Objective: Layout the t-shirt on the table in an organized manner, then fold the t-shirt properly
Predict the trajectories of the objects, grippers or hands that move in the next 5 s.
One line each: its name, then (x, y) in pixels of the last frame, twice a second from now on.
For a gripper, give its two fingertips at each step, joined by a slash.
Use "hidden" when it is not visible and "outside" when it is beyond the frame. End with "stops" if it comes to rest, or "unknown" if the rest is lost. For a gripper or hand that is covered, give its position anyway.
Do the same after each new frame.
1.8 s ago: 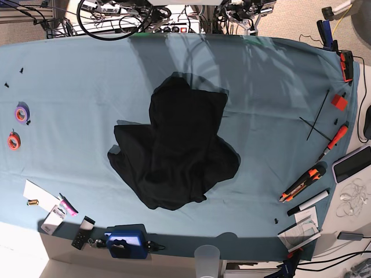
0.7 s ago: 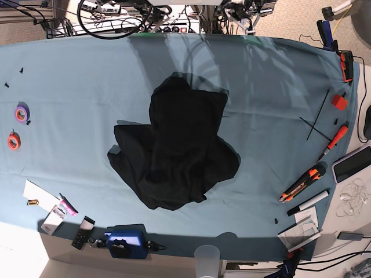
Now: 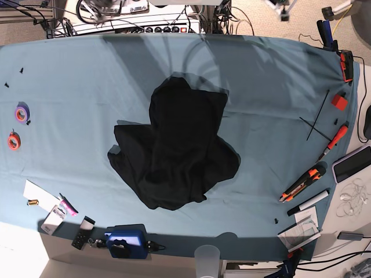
robot's left gripper: (266, 9)/(265, 9) outside outside outside (267, 7)/(266, 7) (265, 45)/(265, 45) (291, 98)/(282, 95) (298, 103)/(280, 98) stops
robot's right gripper: (98, 0)/(98, 0) outside outside outside (61, 30)/(61, 30) (58, 63)/(58, 63) (53, 91)/(53, 91) (63, 97)/(49, 102) (122, 105)/(108, 115) (142, 90)/(126, 105) (160, 96)/(146, 114)

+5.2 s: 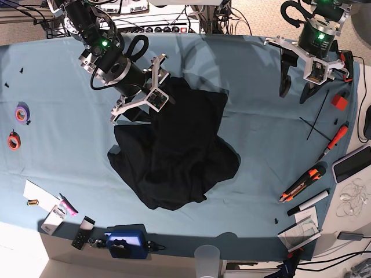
black t-shirt: (176, 147) (174, 147) (174, 148) (157, 156) (127, 155) (108, 147) (104, 145) (104, 145) (104, 146) (104, 147) (104, 149)
robot's left gripper: (298, 103)/(279, 98) (297, 103)/(279, 98) (297, 103)/(279, 98) (297, 103)/(279, 98) (284, 115)/(265, 108) (202, 127)/(185, 114) (153, 128)/(135, 112) (151, 134)/(133, 122) (145, 140)/(128, 129) (155, 148)/(142, 141) (158, 154)/(156, 153)
robot's right gripper: (159, 98)/(145, 115) (148, 105)/(134, 120) (167, 104)/(157, 114) (131, 157)/(130, 158) (21, 167)/(20, 167) (26, 148)/(24, 148) (25, 148)/(24, 148) (23, 142)/(22, 142) stops

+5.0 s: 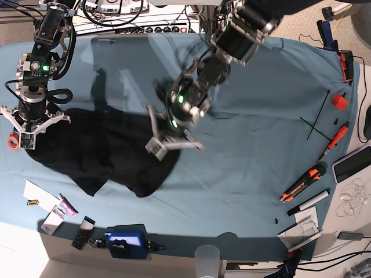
black t-shirt: (104, 149) (110, 152) (130, 168) (128, 193) (84, 186) (107, 188) (169, 186) (185, 177) stops
robot's left gripper: (158, 154)/(156, 153) (185, 196)/(184, 195) (249, 221)/(248, 220) (281, 260)/(279, 260) (312, 261)/(312, 261) (306, 242)/(305, 242) (360, 234)/(360, 234) outside/(370, 232) (273, 221)/(272, 221) (193, 196)/(192, 195) (133, 152)/(132, 150)
robot's right gripper: (23, 142)/(22, 142) (34, 148)/(32, 148) (45, 174)/(43, 174) (49, 231)/(48, 231) (37, 229)/(36, 229) (116, 232)/(115, 232) (204, 229)/(203, 231) (215, 218)/(203, 231) (91, 224)/(77, 225) (27, 174)/(16, 171) outside

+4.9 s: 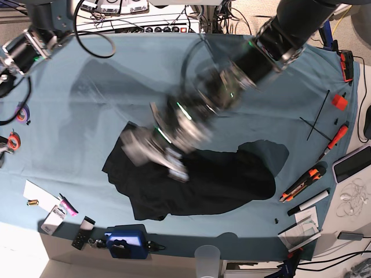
black t-shirt: (185, 177) (185, 177) (185, 177) (191, 180) (202, 183) (224, 188) (241, 185) (240, 183) (239, 188) (234, 190) (230, 178)
robot's left gripper: (141, 160)/(141, 160) (129, 144)/(128, 129) (140, 150)/(139, 136) (160, 154)/(160, 153) (179, 185)/(179, 184) (282, 204)/(281, 204) (303, 218)/(302, 218) (295, 217)/(294, 217) (293, 217)/(292, 217) (302, 201)/(301, 201) (302, 174)/(300, 174)
robot's right gripper: outside outside outside outside outside (12, 174)/(1, 172) (94, 174)/(83, 181) (163, 150)/(154, 162) (186, 150)/(178, 160) (143, 218)/(142, 219) (29, 223)/(29, 223)

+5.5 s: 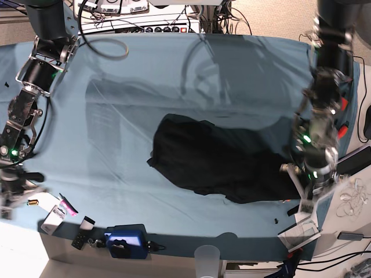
black t-shirt: (225, 166) (228, 166) (230, 165) (232, 166) (231, 170) (231, 167) (235, 165) (241, 164) (247, 163) stops
robot's left gripper: (316, 198)/(314, 198) (324, 218)/(323, 218) (323, 206)/(322, 206) (319, 206)/(318, 206) (319, 206)/(318, 206) (320, 186)/(319, 186) (305, 166)/(304, 165) (335, 168)/(333, 168) (322, 179)/(309, 179) (283, 146)/(270, 142) (289, 141)/(274, 138)
robot's right gripper: (5, 205)/(5, 205) (65, 171)/(61, 172) (159, 135)/(152, 142) (184, 126)/(178, 134) (155, 149)/(154, 149) (89, 196)/(89, 196) (49, 188)/(49, 188) (49, 184)/(48, 184) (53, 182)/(53, 182) (65, 171)/(53, 172) (68, 164)/(56, 166)

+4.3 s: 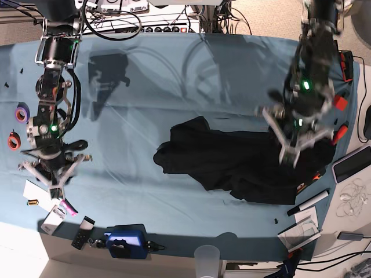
black t-shirt: (249, 162) (249, 162) (249, 162) (249, 163) (251, 166) (256, 167) (244, 169) (232, 171) (208, 170) (193, 169) (187, 166)
robot's left gripper: (283, 153)/(269, 149) (283, 143)/(267, 138) (293, 159)/(280, 157) (295, 174)/(294, 174) (331, 208)/(330, 208) (351, 206)/(351, 206) (333, 246)/(333, 246) (219, 238)/(219, 238) (108, 193)/(108, 192) (99, 182)/(90, 170) (117, 207)/(106, 194)
robot's right gripper: (56, 179)/(49, 180) (68, 164)/(56, 166) (68, 164)/(56, 166) (68, 165)/(56, 166) (76, 165)/(64, 167) (76, 165)/(65, 167) (76, 165)/(65, 167) (57, 165)/(45, 166) outside outside (8, 147)/outside

